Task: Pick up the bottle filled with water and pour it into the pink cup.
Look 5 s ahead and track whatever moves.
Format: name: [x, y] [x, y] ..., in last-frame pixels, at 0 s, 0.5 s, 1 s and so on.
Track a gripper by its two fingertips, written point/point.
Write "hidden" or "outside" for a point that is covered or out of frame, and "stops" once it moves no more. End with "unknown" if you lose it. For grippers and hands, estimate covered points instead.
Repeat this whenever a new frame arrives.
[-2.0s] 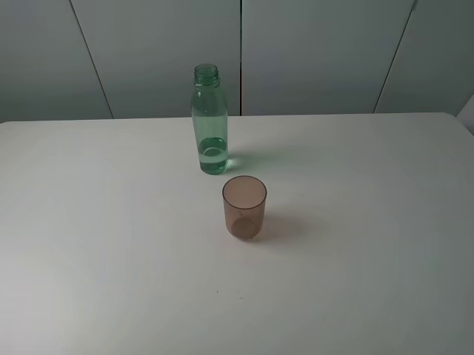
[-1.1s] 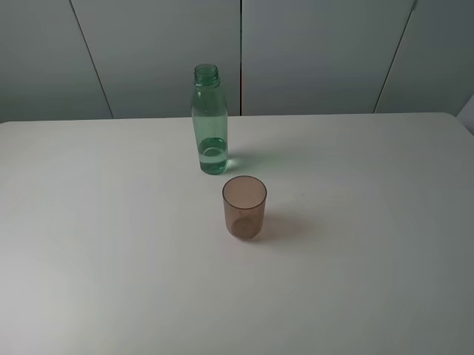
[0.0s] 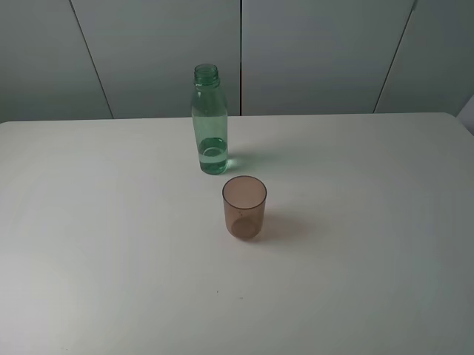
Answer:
black robot gripper: outside outside outside [58, 122]/[31, 108] [64, 133]/[36, 123] [101, 145]/[74, 133] [135, 153]/[107, 134] [157, 159]/[138, 135] [172, 159]/[155, 133] [188, 154]/[172, 129] [197, 148]/[182, 123]

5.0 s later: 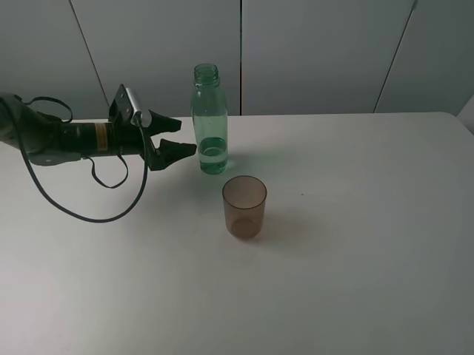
green translucent bottle: [210, 121] [210, 121] [210, 121] [210, 121] [210, 120] [211, 119] [212, 119] [212, 114] [212, 102] [215, 100] [219, 110]
black robot gripper: [196, 148]/[181, 124] [205, 143]/[188, 118] [214, 140]/[195, 116] [224, 139]/[203, 116] [231, 135]/[210, 113] [236, 130]/[214, 110] [238, 132]/[216, 112] [238, 129]/[217, 109] [235, 120]/[217, 96] [228, 123]/[216, 89] [225, 133]/[222, 95]

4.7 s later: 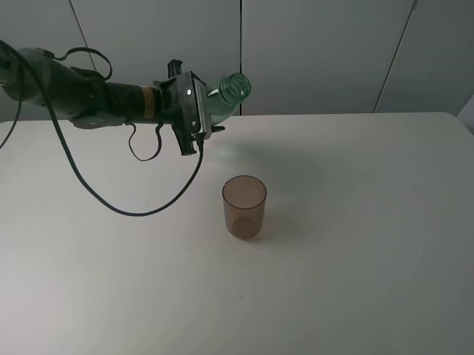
green translucent bottle: [217, 104] [221, 116] [226, 128] [227, 137] [227, 137] [228, 131] [228, 127] [230, 121] [232, 111] [234, 105] [234, 105]
black robot gripper: [224, 129]/[216, 89] [225, 136]/[227, 99] [226, 143]/[238, 110] [225, 147]/[245, 119] [225, 142]/[247, 117] [226, 134]/[249, 108] [228, 128]/[251, 104] [233, 124]/[254, 100] [236, 115]/[258, 92] [238, 110]/[261, 88] [239, 109]/[264, 89]

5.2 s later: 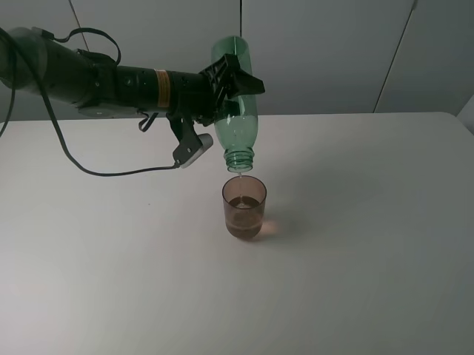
green translucent bottle: [235, 104] [223, 92] [211, 80] [202, 74] [206, 92] [209, 110] [210, 115] [209, 117] [206, 118] stops
black robot gripper: [240, 109]/[264, 89] [235, 102]/[244, 82] [231, 96]/[223, 76] [228, 94]/[207, 73] [232, 107]/[210, 88] [236, 121]/[213, 103] [237, 124]/[215, 105] [235, 126]/[212, 106] [230, 128]/[207, 108] [227, 131]/[202, 114] [223, 134]/[197, 119]

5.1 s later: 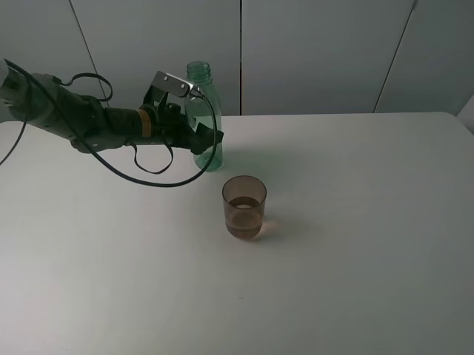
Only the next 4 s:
black robot gripper: [223, 135]/[196, 120] [223, 147]/[196, 133] [199, 162]/[173, 152] [83, 114]/[57, 117] [24, 116]/[0, 116] outside outside outside outside

